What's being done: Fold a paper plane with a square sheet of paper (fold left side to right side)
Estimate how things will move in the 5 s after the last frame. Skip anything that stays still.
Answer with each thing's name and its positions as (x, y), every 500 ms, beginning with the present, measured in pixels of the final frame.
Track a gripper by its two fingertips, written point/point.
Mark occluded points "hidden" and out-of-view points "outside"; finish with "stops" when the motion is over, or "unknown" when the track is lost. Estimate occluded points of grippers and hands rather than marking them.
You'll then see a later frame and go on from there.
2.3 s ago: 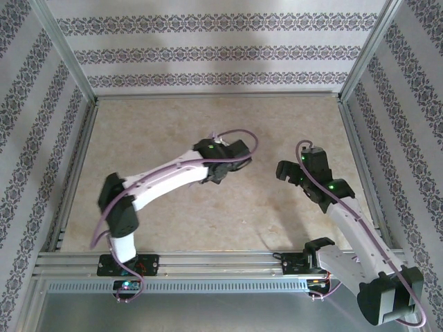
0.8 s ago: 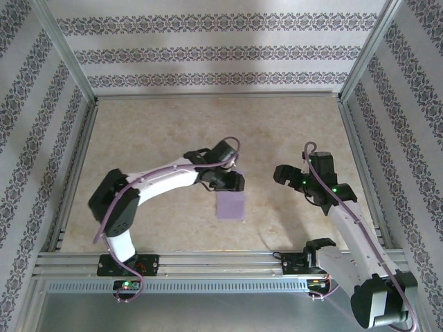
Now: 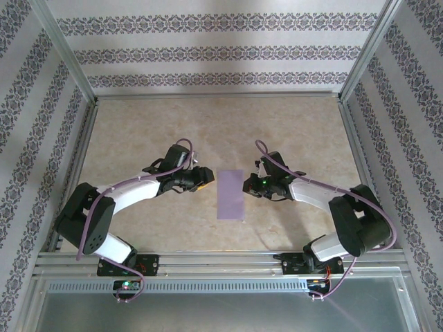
robot's left gripper: (208, 183)/(214, 179) (209, 186)/(215, 182) (210, 193)/(216, 189) (214, 198)/(220, 195) (217, 202)/(223, 200) (220, 200)/(225, 198) (221, 198)/(222, 198) (219, 195)/(219, 195) (219, 194)/(220, 194) (220, 195)/(220, 194) (214, 192)/(221, 189)
robot's right gripper: (244, 189)/(244, 189) (243, 194)/(244, 194) (244, 193)/(244, 194) (244, 193)/(244, 193) (244, 193)/(244, 193) (244, 193)/(244, 193) (241, 185)/(249, 186) (224, 213)/(239, 201) (216, 220)/(227, 203) (219, 207)/(219, 207) (222, 206)/(223, 206)

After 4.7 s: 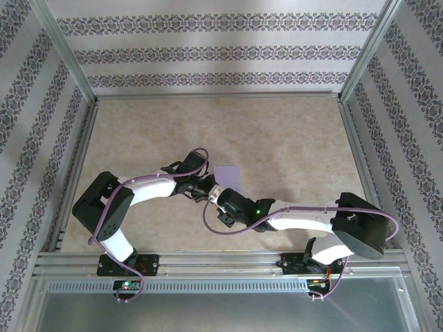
robot's left gripper: (219, 195)/(220, 194) (213, 181)/(219, 179) (225, 181)/(225, 180) (225, 188)/(225, 188) (225, 189)/(226, 189) (226, 189)/(226, 189) (226, 189)/(226, 189) (226, 189)/(226, 189) (226, 188)/(226, 188) (224, 176)/(226, 176) (209, 189)/(210, 189)
robot's right gripper: (221, 206)/(221, 206) (222, 207)/(222, 206) (219, 210)/(219, 209) (220, 207)/(221, 207) (230, 203)/(230, 203) stops

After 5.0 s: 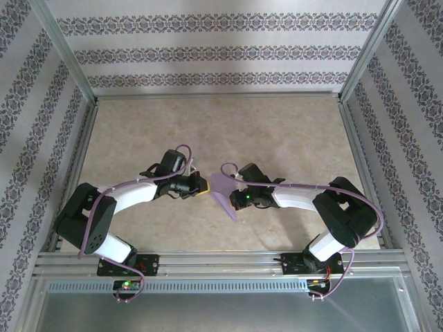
robot's left gripper: (209, 189)/(209, 189) (223, 201)/(223, 200) stops
robot's right gripper: (232, 201)/(232, 201) (232, 201)/(232, 201) (232, 201)/(232, 201) (232, 201)/(232, 201) (232, 201)/(232, 201) (232, 199)/(235, 198) (234, 195)/(235, 195) (227, 217)/(227, 217) stops

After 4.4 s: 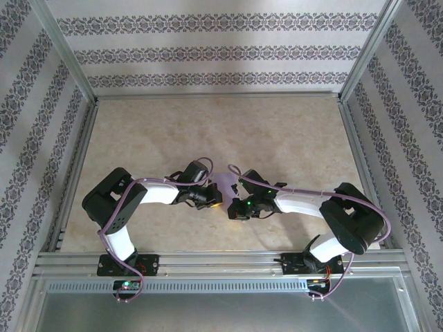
robot's left gripper: (222, 202)/(222, 202) (222, 203)/(223, 202) (222, 202)/(223, 202) (220, 201)/(221, 201) (223, 202)/(223, 202) (229, 207)/(229, 207) (229, 208)/(229, 208) (222, 200)/(222, 200) (210, 189)/(211, 189) (212, 185)/(212, 185) (219, 199)/(219, 199)

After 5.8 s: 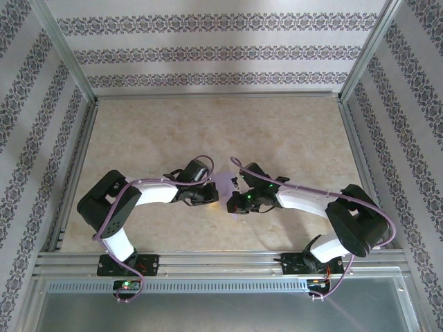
robot's left gripper: (217, 199)/(217, 199) (217, 199)/(218, 199) (218, 199)/(218, 199) (218, 199)/(218, 199) (218, 199)/(219, 198) (207, 179)/(215, 176) (201, 185)/(210, 180) (204, 187)/(212, 182) (212, 183)/(218, 179) (215, 180)/(218, 178) (217, 176)/(219, 174)
robot's right gripper: (228, 211)/(228, 211) (224, 209)/(224, 209) (228, 212)/(228, 212) (236, 217)/(237, 217) (243, 212)/(244, 212) (237, 194)/(246, 195) (234, 197)/(235, 197) (235, 191)/(236, 191) (237, 191)/(237, 191) (240, 190)/(249, 188) (233, 207)/(241, 203)

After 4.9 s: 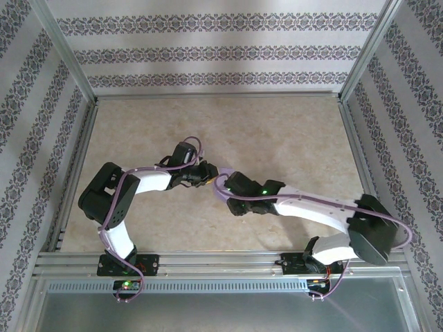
robot's left gripper: (217, 177)/(219, 175) (218, 175)/(220, 173) (218, 175)/(220, 173) (217, 175)/(219, 173) (215, 174)/(219, 171) (193, 170)/(200, 165) (201, 187)/(208, 183) (218, 186)/(224, 183) (224, 185)/(230, 182) stops
robot's right gripper: (233, 204)/(241, 200) (232, 207)/(239, 203) (234, 208)/(241, 203) (236, 207)/(239, 206) stops

